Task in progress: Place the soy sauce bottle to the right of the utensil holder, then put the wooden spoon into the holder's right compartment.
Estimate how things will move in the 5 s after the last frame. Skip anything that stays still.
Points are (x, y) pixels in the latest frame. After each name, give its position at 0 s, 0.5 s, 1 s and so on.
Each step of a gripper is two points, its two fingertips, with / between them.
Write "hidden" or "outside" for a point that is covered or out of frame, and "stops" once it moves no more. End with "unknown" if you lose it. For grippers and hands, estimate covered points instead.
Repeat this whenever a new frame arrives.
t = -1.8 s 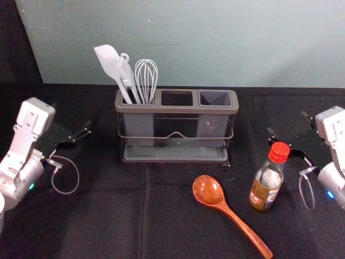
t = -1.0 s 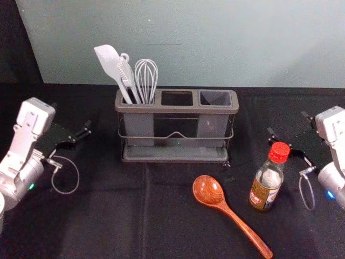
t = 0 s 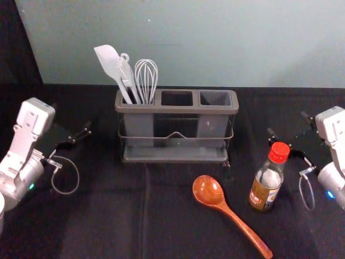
robot's right gripper: (270, 132)/(301, 116) (270, 132)/(301, 116) (270, 132)/(301, 116) (270, 132)/(301, 116) (274, 136)/(306, 119) (296, 155)/(329, 136) (300, 173)/(330, 148) (280, 174)/(307, 149) (259, 161)/(286, 139) (251, 158)/(274, 139) (258, 152)/(269, 143)

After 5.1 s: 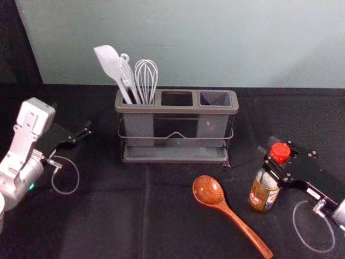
soy sauce bottle with red cap: (268, 179) (265, 158) (260, 139) (257, 129) (253, 122) (249, 123) stops
robot's right gripper: (259, 151)/(269, 143) (255, 131)/(266, 123) (254, 110)/(265, 104) (251, 100)/(261, 96) (248, 95)/(258, 90) (243, 95)/(256, 89) (243, 91)/(269, 78) (236, 105)/(265, 82) (205, 152)/(229, 125) (196, 189)/(219, 165) (197, 188)/(219, 164)

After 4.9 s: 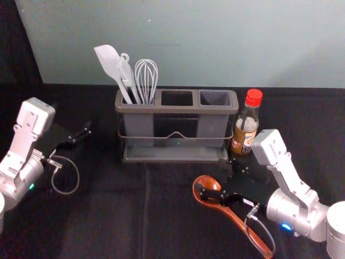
wooden spoon: (227, 212) (227, 212) (227, 212) (227, 212) (227, 212) (227, 212) (228, 211) (228, 211) (229, 207) (232, 189) (235, 170)
robot's right gripper: (197, 188)/(219, 164) (196, 189)/(219, 165) (202, 205)/(225, 180) (212, 204)/(238, 181) (201, 200)/(228, 178) (193, 197)/(218, 175) (190, 199)/(215, 178) (191, 201)/(216, 179) (193, 199)/(215, 180) (196, 188)/(217, 168) (198, 164)/(221, 139)

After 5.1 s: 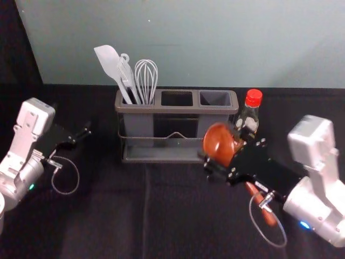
wooden spoon: (236, 167) (253, 133) (252, 134) (251, 130) (244, 107) (229, 75) (218, 48) (210, 35) (207, 47) (209, 66) (210, 83)
robot's right gripper: (200, 153)/(224, 128) (224, 115)/(258, 92) (224, 115)/(258, 92) (223, 115)/(257, 93) (218, 84)/(250, 63) (202, 45)/(231, 24) (192, 20)/outside (184, 14)/outside (179, 26)/(204, 7) (184, 47)/(208, 29) (187, 63)/(211, 45)

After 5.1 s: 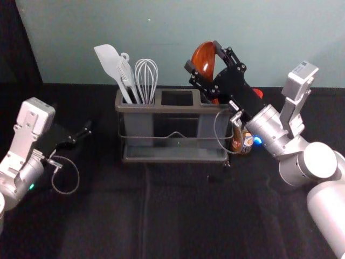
wooden spoon: (210, 85) (210, 89) (211, 95) (209, 97) (208, 100) stops
robot's right gripper: (187, 64)/(211, 47) (188, 68)/(211, 51) (188, 68)/(214, 49) (189, 67)/(218, 47) (194, 56)/(224, 36) (250, 26)/(289, 10) (288, 41)/(329, 31) (277, 88)/(313, 76) (273, 104)/(306, 91) stops

